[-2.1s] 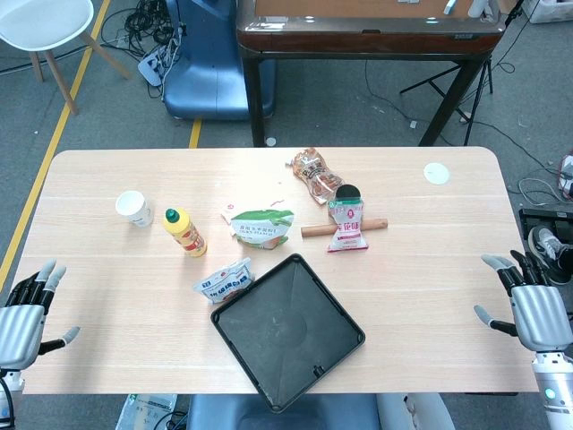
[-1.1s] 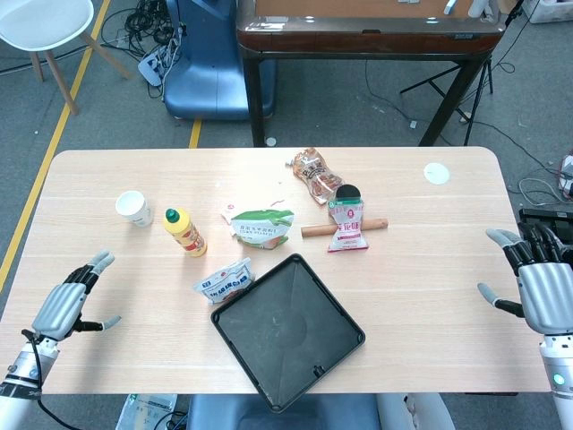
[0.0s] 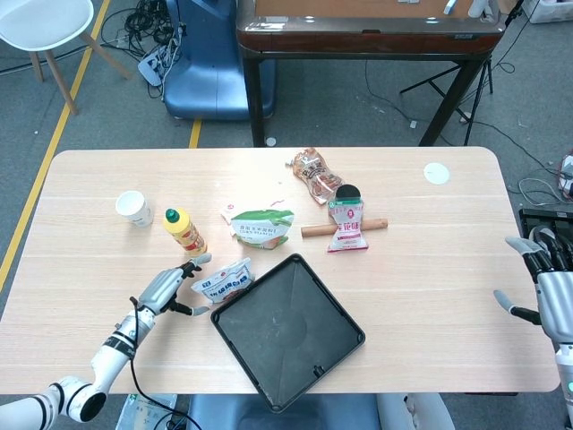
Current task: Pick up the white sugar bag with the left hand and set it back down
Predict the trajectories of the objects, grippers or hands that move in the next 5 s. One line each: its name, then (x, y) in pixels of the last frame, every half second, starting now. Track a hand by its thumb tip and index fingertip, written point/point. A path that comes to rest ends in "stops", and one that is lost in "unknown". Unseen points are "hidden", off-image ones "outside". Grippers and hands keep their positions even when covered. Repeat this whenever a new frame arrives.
white sugar bag with blue print: (225, 281) (225, 281) (226, 281) (226, 277) (221, 271) (227, 270) (235, 282) (236, 294) (230, 293) stops
left robot hand: (209, 308)/(211, 256) (225, 305)/(226, 256) (232, 301)/(232, 258) (233, 295)/(236, 260) (226, 286)/(234, 254) (226, 283)/(235, 255) (224, 290)/(239, 264) (226, 300)/(244, 283) (225, 301)/(242, 288) (222, 299)/(239, 286) (220, 298)/(237, 282)
right robot hand: (495, 291)/(506, 238) (502, 294)/(515, 242) (507, 296)/(521, 243) (509, 295)/(523, 243) (506, 293)/(520, 241) (503, 294)/(517, 242) (504, 296)/(518, 244) (506, 297)/(520, 245) (508, 296)/(524, 244) (511, 296)/(527, 244) (513, 296)/(529, 245)

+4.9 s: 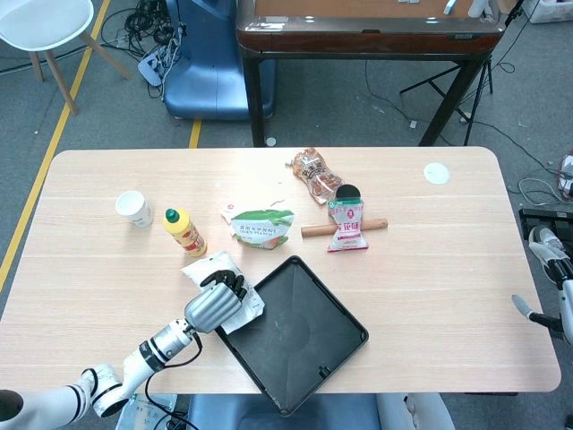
left robot hand: (219, 298)/(236, 283) (221, 299)/(238, 276) (226, 300)/(233, 270) (226, 300)/(227, 264) (226, 302)/(231, 265) (226, 305)/(236, 263) (225, 307)/(237, 265) (223, 308)/(236, 267) (218, 309)/(232, 268) (211, 305)/(225, 262) (181, 291)/(191, 244)

